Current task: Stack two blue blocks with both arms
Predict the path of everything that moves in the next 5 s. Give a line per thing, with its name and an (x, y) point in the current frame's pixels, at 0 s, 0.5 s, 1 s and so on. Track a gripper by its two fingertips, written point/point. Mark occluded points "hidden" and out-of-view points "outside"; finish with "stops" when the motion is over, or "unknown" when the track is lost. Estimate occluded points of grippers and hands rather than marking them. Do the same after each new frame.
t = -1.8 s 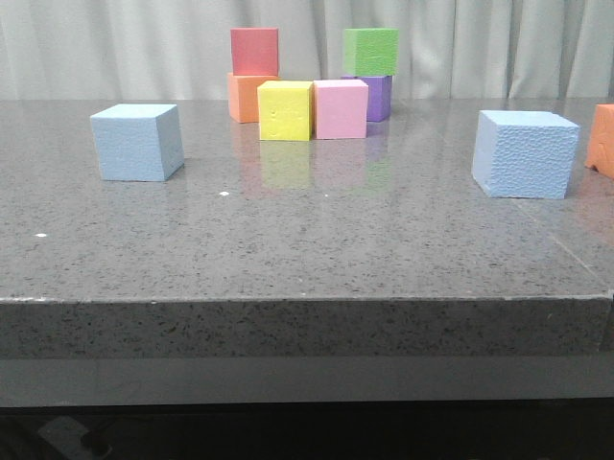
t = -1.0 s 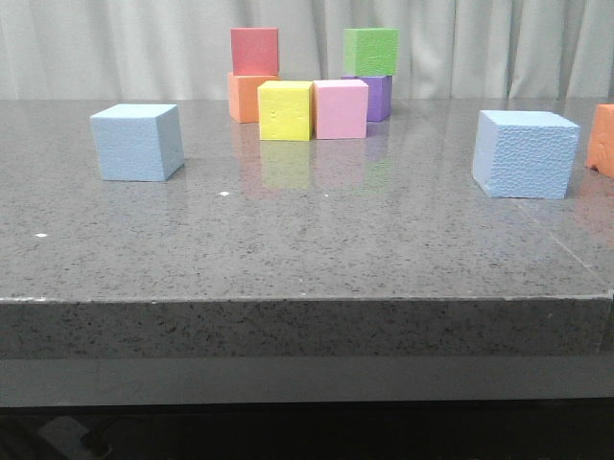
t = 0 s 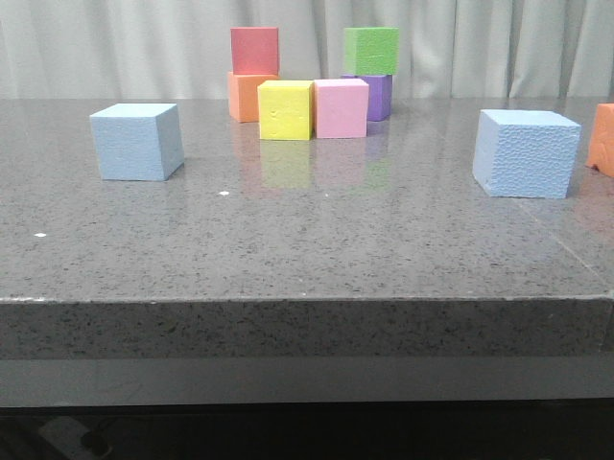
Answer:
textured light blue block: (526, 153) (526, 153) (526, 153) (526, 153) (526, 153) (526, 153) (526, 153) (526, 153) (526, 153) (504, 148) (450, 133)
robot's right gripper: outside outside outside outside outside outside outside outside (538, 62)/outside (472, 88)/(554, 92) (477, 136)/(539, 140)

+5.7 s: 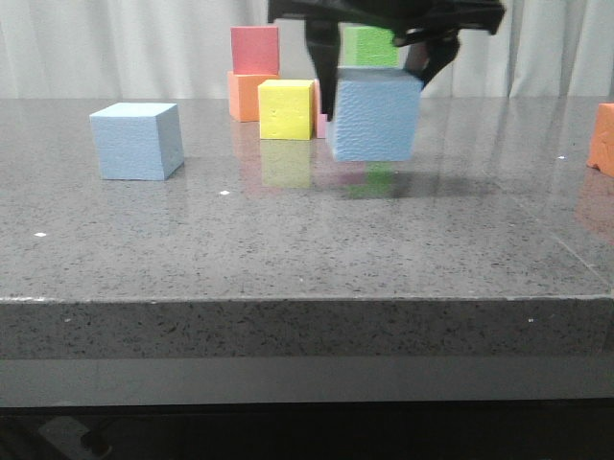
textured light blue block: (374, 113) (359, 127) (345, 141) (336, 149) stops
robot's left gripper: outside outside outside outside outside outside outside outside (89, 51)/(152, 53) (113, 122)/(173, 126) (125, 135)/(172, 138)
robot's right gripper: (335, 94)/(394, 99) (302, 121)/(362, 125) (298, 80)/(373, 83) outside outside outside stops

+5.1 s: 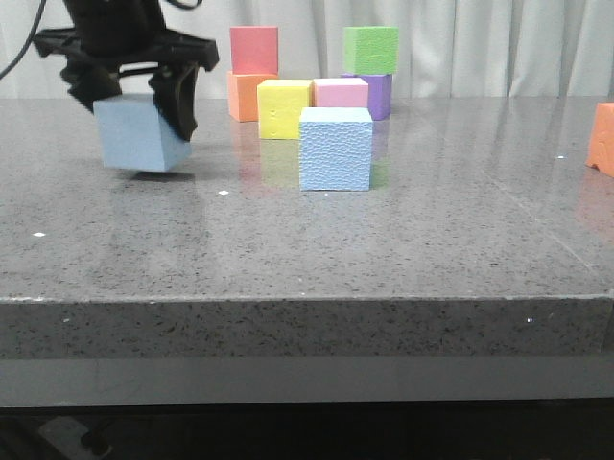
smooth light blue block: (143, 132) (253, 40) (341, 24) (342, 62) (342, 76) (342, 82) stops
robot's left gripper: (128, 129)/(174, 133) (258, 32)/(277, 38) (345, 1)/(352, 27) (353, 43)/(354, 71) (351, 57)/(351, 86) (352, 50)/(353, 84) outside/(325, 1) outside outside outside outside

